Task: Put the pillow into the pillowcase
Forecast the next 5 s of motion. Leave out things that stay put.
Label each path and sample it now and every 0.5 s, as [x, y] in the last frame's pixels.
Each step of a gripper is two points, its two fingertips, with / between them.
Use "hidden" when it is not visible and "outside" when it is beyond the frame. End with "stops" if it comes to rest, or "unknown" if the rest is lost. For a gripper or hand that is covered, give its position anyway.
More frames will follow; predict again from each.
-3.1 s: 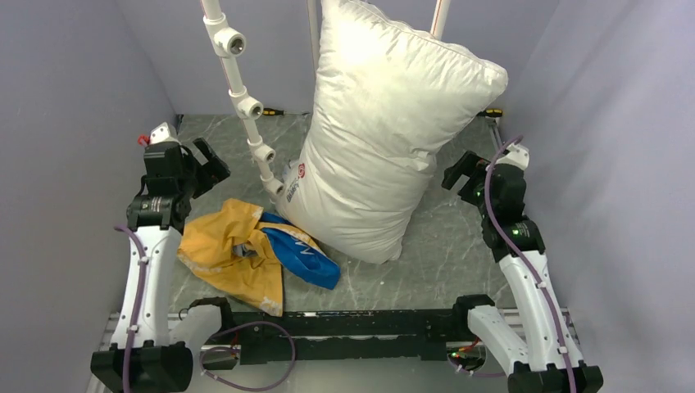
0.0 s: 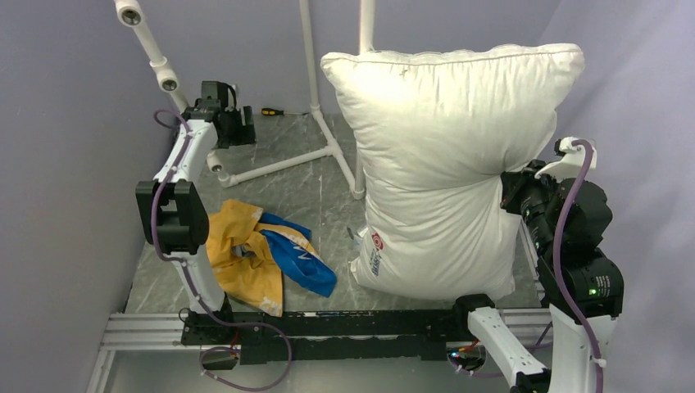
white pillow: [443, 168] [457, 166] [471, 164] [473, 163] [466, 163] [458, 162] [450, 161] [447, 165] [454, 169] [460, 172] [462, 172]
white pipe frame: [263, 103] [244, 104] [224, 106] [215, 106] [215, 106] [211, 105] [189, 100] stops
robot's left gripper: [228, 147]/[253, 143] [217, 144]/[243, 140] [183, 157]/[211, 149] [248, 175]/[270, 175] [326, 206]/[337, 214] [327, 184]/[339, 189] [298, 170]/[315, 175] [316, 178]/[335, 186] [330, 185]/[351, 199] [335, 167]/[356, 184] [311, 200]/[334, 213]
robot's right gripper: [509, 172]/[510, 173] [531, 175]/[532, 175] [527, 155]/[529, 156] [513, 148]/[514, 148] [501, 144]/[502, 144] [490, 141]/[491, 141] [468, 128]/[469, 128] [448, 125]/[465, 127] [432, 129]/[466, 134] [404, 128]/[434, 124] [332, 249]/[352, 239]

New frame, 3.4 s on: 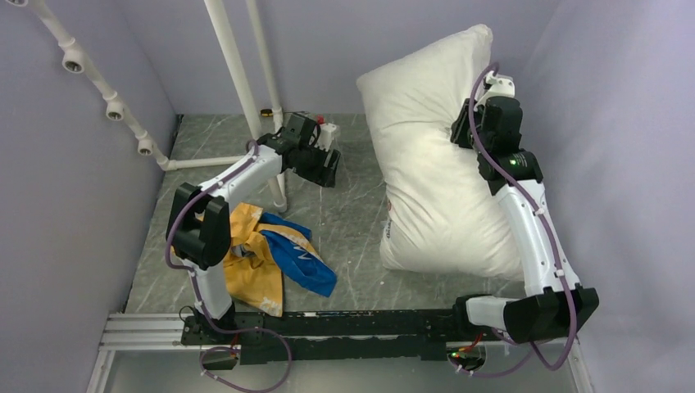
white pillow: [446, 165] [453, 168] [459, 171] stops
yellow and blue pillowcase: [254, 253] [254, 253] [254, 253] [254, 253] [254, 253] [302, 234] [351, 214] [347, 221] [340, 229] [329, 230] [329, 230]
robot's left gripper: [315, 177]/[333, 185] [328, 185]/[348, 198] [336, 166]/[357, 182] [315, 197]/[337, 211] [305, 207]/[329, 221] [294, 203]/[320, 216] [285, 196]/[315, 206] [284, 195]/[314, 205] [261, 202]/[294, 210] [278, 205]/[308, 216] [299, 234]/[325, 240]
robot's right gripper: [454, 126]/[464, 127] [433, 130]/[466, 134] [416, 120]/[448, 120] [339, 237]/[359, 227] [304, 268]/[318, 261] [325, 236]/[325, 236] [395, 131]/[396, 130] [383, 65]/[384, 65] [287, 194]/[303, 173] [351, 173]/[373, 164] [360, 212]/[369, 209]

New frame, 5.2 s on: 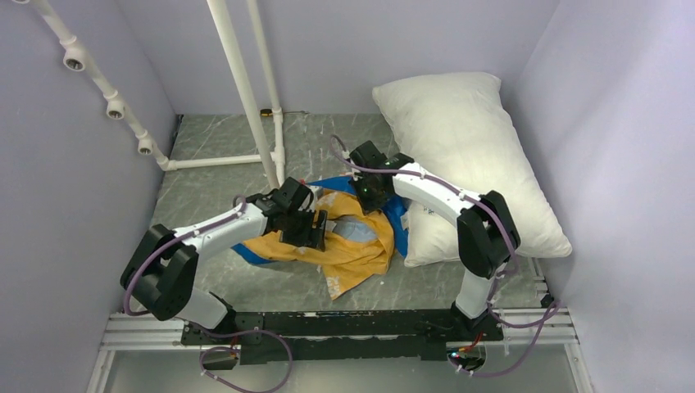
yellow and blue pillowcase: [329, 230] [335, 222] [336, 221] [333, 226] [333, 225] [334, 223] [337, 211] [332, 211] [327, 213] [324, 219] [324, 222]
robot's left gripper: [302, 245]/[324, 249] [316, 233]/[331, 237] [309, 194]/[332, 205] [319, 192]/[338, 206] [334, 165]/[334, 165] [333, 159]/[333, 159] [323, 116]/[323, 116] [313, 95]/[313, 95] [306, 186]/[306, 186] [311, 179]/[333, 199] [345, 185]/[361, 204]
robot's right gripper: [366, 212]/[366, 212] [340, 129]/[340, 129] [353, 163]/[354, 163] [357, 161]/[357, 161] [357, 174]/[378, 167] [352, 199]/[377, 191] [378, 92]/[379, 92] [401, 90]/[401, 90] [379, 198]/[379, 198] [373, 199]/[373, 199] [370, 198]/[370, 197]

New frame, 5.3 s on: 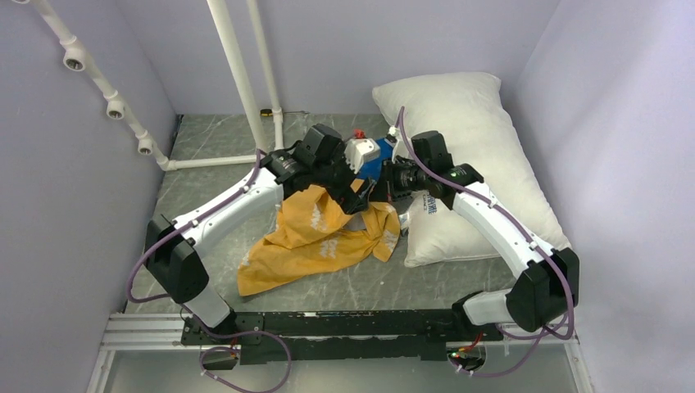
white pillow: [465, 172] [465, 172] [465, 172] [467, 172] [464, 178] [439, 201] [437, 199] [435, 197] [432, 193] [424, 170] [409, 179]
robot's left gripper: [352, 185]/[368, 208] [346, 193]/[346, 194] [332, 149]/[332, 149] [329, 159]/[329, 159] [324, 154]/[324, 154] [299, 154]/[299, 154] [300, 162]/[300, 162] [301, 167]/[301, 167] [301, 167]/[301, 167] [291, 165]/[291, 165] [294, 165]/[294, 165]
robot's right gripper: [369, 197]/[369, 197] [368, 196]/[369, 196] [384, 146]/[416, 142] [408, 163]/[432, 155] [425, 151]/[425, 151] [403, 197]/[414, 194] [393, 123]/[426, 123] [390, 140]/[400, 141] [405, 122]/[405, 122] [434, 111]/[434, 111] [422, 142]/[422, 141]

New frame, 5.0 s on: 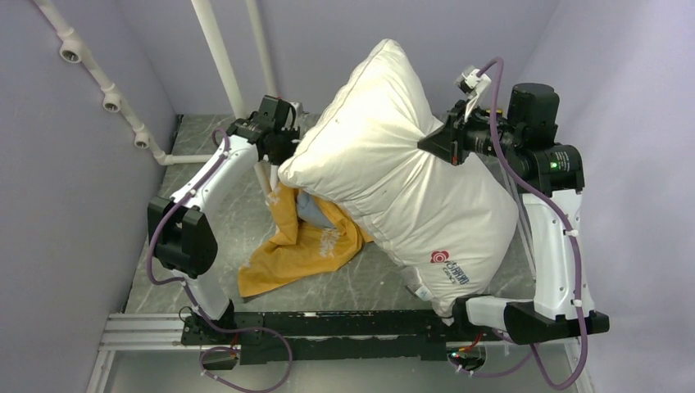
white pillow: [407, 180] [394, 183] [394, 182] [394, 183] [404, 187] [398, 199] [391, 211] [393, 218] [393, 212] [403, 204] [414, 196]
yellow and blue pillowcase: [313, 225] [313, 225] [313, 225] [313, 225] [313, 225] [310, 199] [312, 167] [322, 160] [324, 160] [332, 154] [341, 149]
robot's left gripper: [296, 165]/[296, 165] [316, 162]/[316, 162] [319, 163]/[319, 163] [317, 169]/[317, 169] [314, 158]/[314, 158] [319, 113]/[319, 113] [325, 78]/[325, 78] [337, 71]/[337, 71] [329, 75]/[329, 75] [332, 95]/[332, 95] [319, 109]/[319, 109]
robot's right gripper: [419, 143]/[421, 141] [403, 111]/[425, 103] [396, 95]/[404, 106] [366, 116]/[367, 117] [396, 107]/[396, 107] [410, 133]/[410, 132] [392, 155]/[393, 155] [367, 170]/[368, 169] [362, 159]/[362, 159] [387, 137]/[387, 137] [409, 125]/[409, 125]

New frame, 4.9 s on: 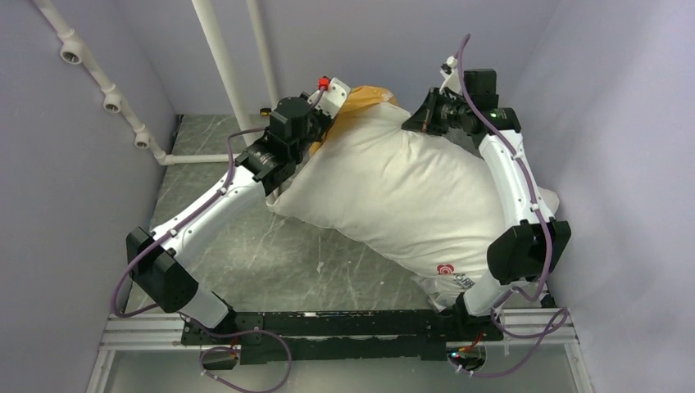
white pillow: [413, 196] [423, 191] [421, 192] [424, 192] [430, 191] [438, 188] [440, 186] [440, 184] [439, 182] stops
yellow and blue pillowcase: [340, 149] [347, 149] [345, 153] [345, 153] [344, 153] [339, 155] [338, 155] [335, 152] [330, 145] stops
robot's left gripper: [320, 107]/[320, 107] [319, 123]/[319, 123] [312, 141]/[312, 141] [313, 146]/[313, 146] [313, 150]/[313, 150] [311, 152]/[311, 152] [318, 153]/[318, 153] [330, 139]/[330, 139] [345, 135]/[345, 135] [316, 148]/[341, 148] [289, 164]/[314, 166]
robot's right gripper: [406, 126]/[407, 126] [423, 118]/[424, 119] [412, 114]/[436, 120] [355, 154]/[381, 141] [339, 199]/[359, 183] [376, 165]/[377, 165] [375, 157]/[376, 157] [372, 156]/[373, 156] [378, 141]/[379, 141] [372, 145]/[373, 144] [371, 143]/[372, 143]

